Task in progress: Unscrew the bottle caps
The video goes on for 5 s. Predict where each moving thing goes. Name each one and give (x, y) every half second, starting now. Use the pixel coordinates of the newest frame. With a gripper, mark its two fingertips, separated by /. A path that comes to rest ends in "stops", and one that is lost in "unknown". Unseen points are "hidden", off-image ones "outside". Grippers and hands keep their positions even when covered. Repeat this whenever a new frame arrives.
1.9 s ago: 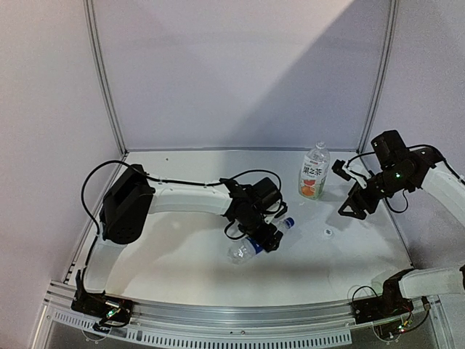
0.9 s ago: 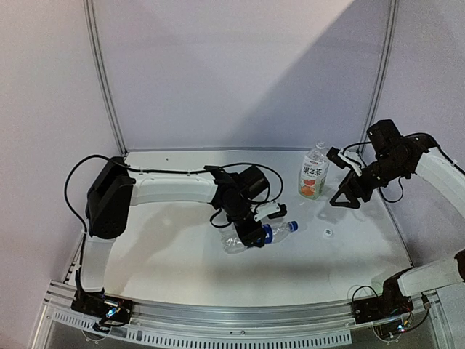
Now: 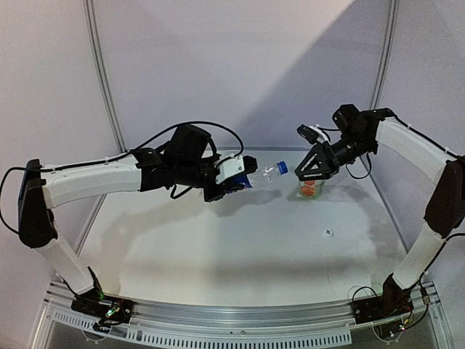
clear Pepsi bottle with blue label: (241, 181) (244, 180) (246, 182) (247, 184) (248, 185) (249, 193) (251, 199) (250, 200) (248, 192) (247, 188) (248, 185)
blue bottle cap: (282, 168) (286, 168) (288, 171) (288, 173) (290, 174) (291, 185) (293, 195) (290, 195) (288, 187) (288, 182) (289, 178)
robot's left gripper: (241, 181)/(242, 187) (245, 179)/(246, 186) (246, 181)/(247, 189) (247, 183)/(248, 191) (248, 183)/(248, 191) (250, 185)/(250, 193) (252, 198)/(251, 205) (250, 200)/(250, 206) (245, 193)/(245, 199) (246, 187)/(246, 193) (247, 185)/(247, 192)
robot's right gripper: (297, 173)/(300, 179) (290, 165)/(292, 176) (289, 165)/(290, 173) (288, 168)/(289, 174) (288, 171)/(289, 176) (290, 177)/(291, 178) (293, 200)/(292, 189) (308, 194)/(305, 157) (294, 194)/(298, 183) (289, 179)/(291, 190) (288, 179)/(289, 183)

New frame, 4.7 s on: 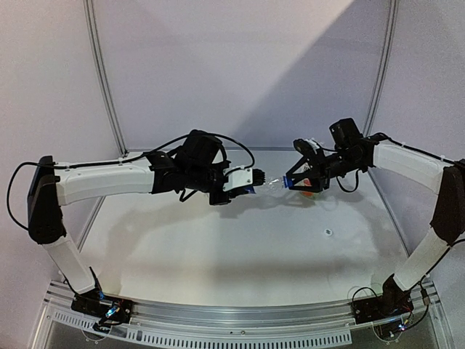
robot's right gripper: (288, 176)/(290, 187) (289, 176)/(290, 179) (298, 195)/(297, 185) (311, 206)/(305, 169) (294, 193)/(297, 187) (289, 174)/(292, 185) (288, 174)/(290, 184) (288, 176)/(290, 179) (295, 203)/(292, 182) (313, 194)/(313, 154) (297, 196)/(302, 189)

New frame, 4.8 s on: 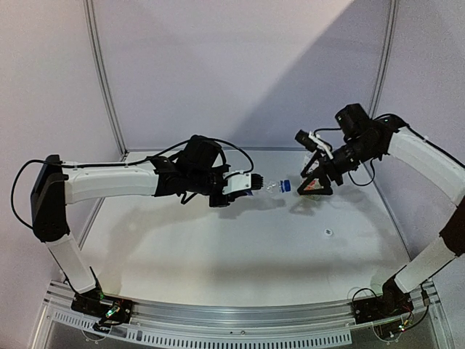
blue bottle cap: (286, 186) (287, 184) (287, 183) (287, 182) (286, 182) (286, 186) (282, 190) (259, 197) hidden (259, 186) (259, 186)
robot's right gripper: (299, 192)/(302, 175) (289, 176)/(298, 185) (288, 184)/(297, 194) (294, 200)/(307, 205) (296, 180)/(301, 183) (287, 175)/(296, 184) (293, 197)/(305, 201) (296, 199)/(310, 200) (294, 163)/(301, 162) (285, 168)/(291, 168) (281, 165)/(286, 168)

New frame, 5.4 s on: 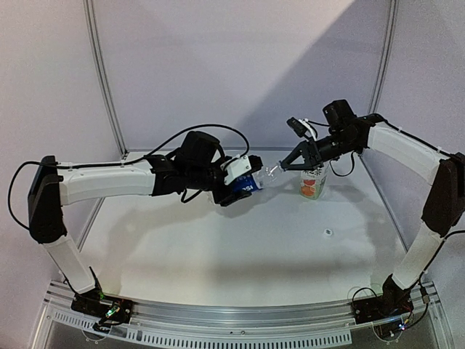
clear Pepsi bottle with blue label: (246, 183) (265, 180) (283, 170) (297, 191) (302, 200) (299, 198) (296, 196) (291, 196) (288, 201) (286, 206) (295, 216)
robot's left gripper: (244, 174)/(250, 195) (232, 172)/(241, 202) (225, 170)/(234, 199) (226, 169)/(236, 198) (226, 169)/(236, 198) (226, 169)/(236, 198) (229, 172)/(238, 200) (272, 168)/(276, 194) (294, 174)/(300, 200) (300, 180)/(305, 199) (299, 183)/(304, 200)
robot's right gripper: (283, 166)/(284, 167) (297, 160)/(299, 156) (305, 148)/(307, 143) (314, 173)/(315, 166) (318, 180)/(319, 174) (316, 182)/(317, 173) (312, 176)/(313, 170) (308, 174)/(309, 168) (305, 176)/(306, 170) (303, 181)/(305, 172) (321, 185)/(331, 169)

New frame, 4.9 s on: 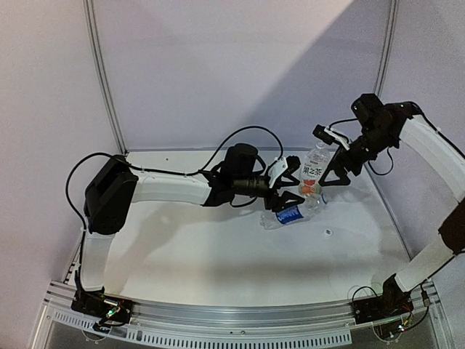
clear Pepsi bottle with blue label: (292, 214) (313, 232) (314, 227) (311, 232) (310, 234) (309, 233) (306, 229) (288, 214) (274, 207) (271, 207) (281, 193)
robot's left gripper: (299, 184)/(304, 201) (294, 193)/(296, 215) (304, 196)/(301, 223) (304, 214)/(300, 241) (301, 209)/(298, 237) (295, 214)/(293, 240) (288, 214)/(282, 237) (282, 196)/(274, 223) (281, 194)/(277, 214) (275, 209)/(274, 225) (291, 173)/(297, 191)
robot's right gripper: (320, 184)/(328, 168) (330, 189)/(349, 184) (350, 204)/(369, 204) (349, 219)/(361, 215) (348, 241)/(352, 229) (344, 243)/(343, 229) (342, 241)/(341, 235) (320, 211)/(319, 205) (308, 213)/(309, 209) (309, 206)/(312, 197) (337, 181)/(347, 173)

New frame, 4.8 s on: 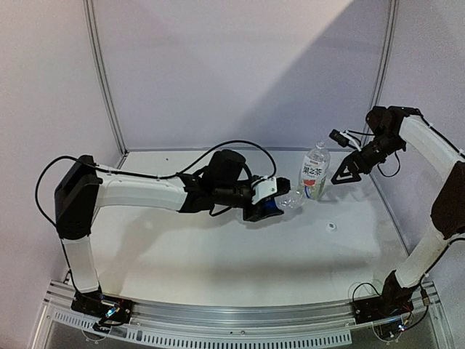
clear Pepsi bottle with blue label: (270, 205) (290, 184) (292, 200) (293, 213) (317, 213) (350, 210) (360, 202) (368, 200) (370, 203) (368, 176) (333, 164)
white bottle cap: (331, 227) (331, 227) (331, 227) (331, 227) (334, 222) (340, 214) stops
robot's left gripper: (280, 194)/(282, 212) (294, 174)/(302, 190) (298, 190)/(306, 205) (296, 201)/(305, 220) (296, 202)/(304, 221) (281, 189)/(288, 215) (244, 187)/(249, 210) (241, 187)/(244, 211) (247, 163)/(247, 191) (273, 149)/(268, 181) (278, 134)/(275, 166)
robot's right gripper: (332, 182)/(339, 175) (341, 183)/(353, 175) (341, 185)/(354, 177) (341, 186)/(354, 179) (340, 186)/(353, 179) (350, 228)/(360, 216) (359, 207)/(372, 195) (364, 210)/(378, 201) (367, 218)/(376, 216) (364, 187)/(372, 187) (335, 174)/(338, 175)

